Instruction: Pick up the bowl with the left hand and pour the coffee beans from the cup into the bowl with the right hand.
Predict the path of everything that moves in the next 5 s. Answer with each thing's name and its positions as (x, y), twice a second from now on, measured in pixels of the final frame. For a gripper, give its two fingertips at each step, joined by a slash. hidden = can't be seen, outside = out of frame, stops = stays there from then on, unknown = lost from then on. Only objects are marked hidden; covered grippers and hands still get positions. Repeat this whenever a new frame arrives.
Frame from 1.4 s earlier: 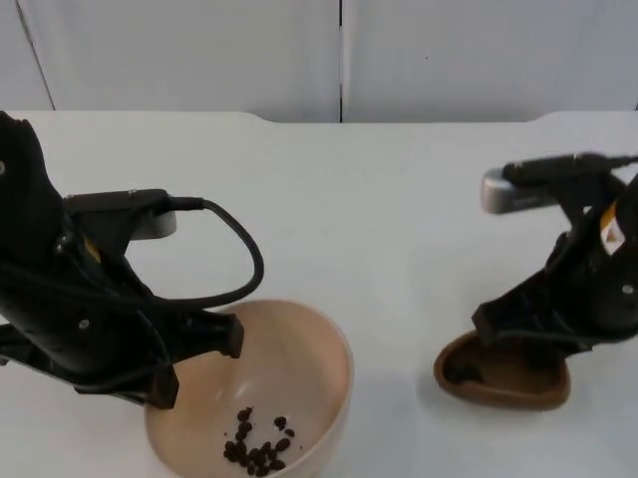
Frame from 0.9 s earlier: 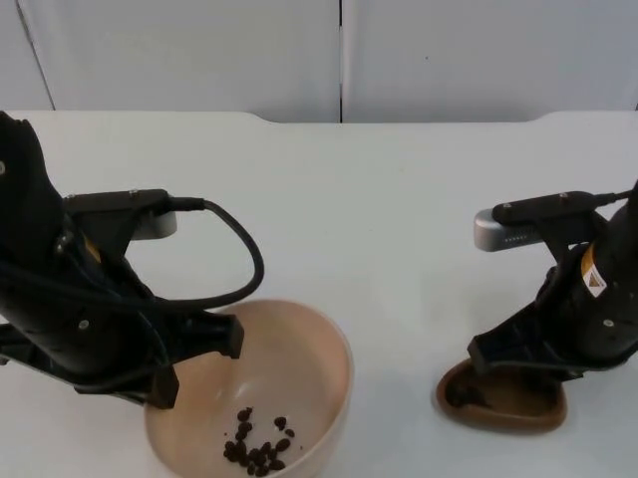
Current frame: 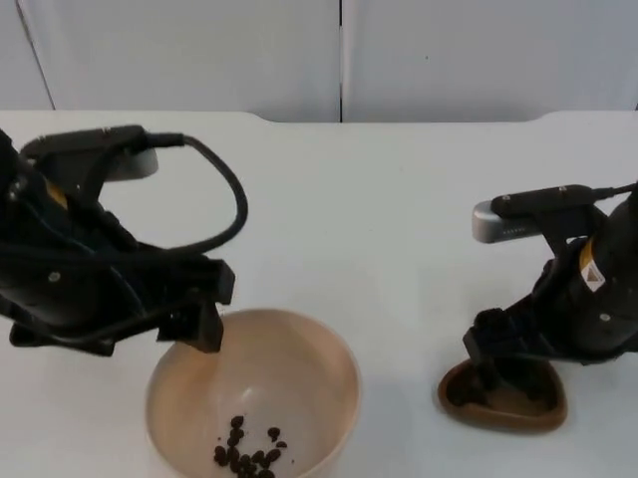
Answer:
robot's left gripper: (123, 344)/(204, 340) (116, 265)/(199, 257) (68, 135)/(158, 117) outside/(78, 14) outside outside outside outside outside outside outside
robot's right gripper: (504, 371)/(574, 354) (543, 174)/(626, 165) outside outside outside outside outside outside outside outside outside

